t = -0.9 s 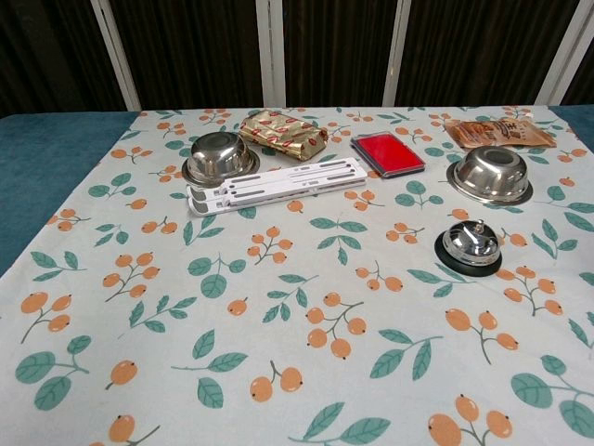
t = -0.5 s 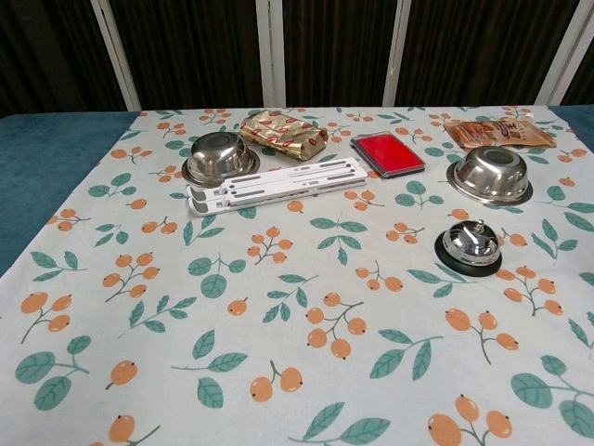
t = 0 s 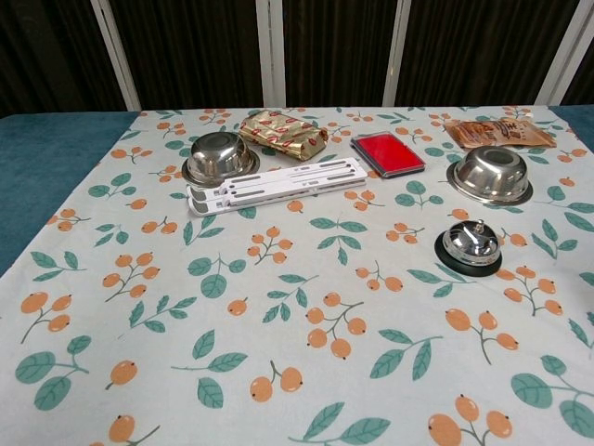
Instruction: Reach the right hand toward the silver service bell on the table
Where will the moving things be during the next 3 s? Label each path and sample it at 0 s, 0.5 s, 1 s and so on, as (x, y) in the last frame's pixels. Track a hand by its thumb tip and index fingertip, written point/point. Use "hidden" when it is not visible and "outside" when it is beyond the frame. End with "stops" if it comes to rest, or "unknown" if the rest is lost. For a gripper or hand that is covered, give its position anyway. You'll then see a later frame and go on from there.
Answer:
right robot hand: outside (592, 210)/(544, 173) (580, 236)/(515, 199) (549, 254)/(489, 218) (539, 256)/(482, 220) (533, 270)/(475, 227) (535, 200)/(477, 162)

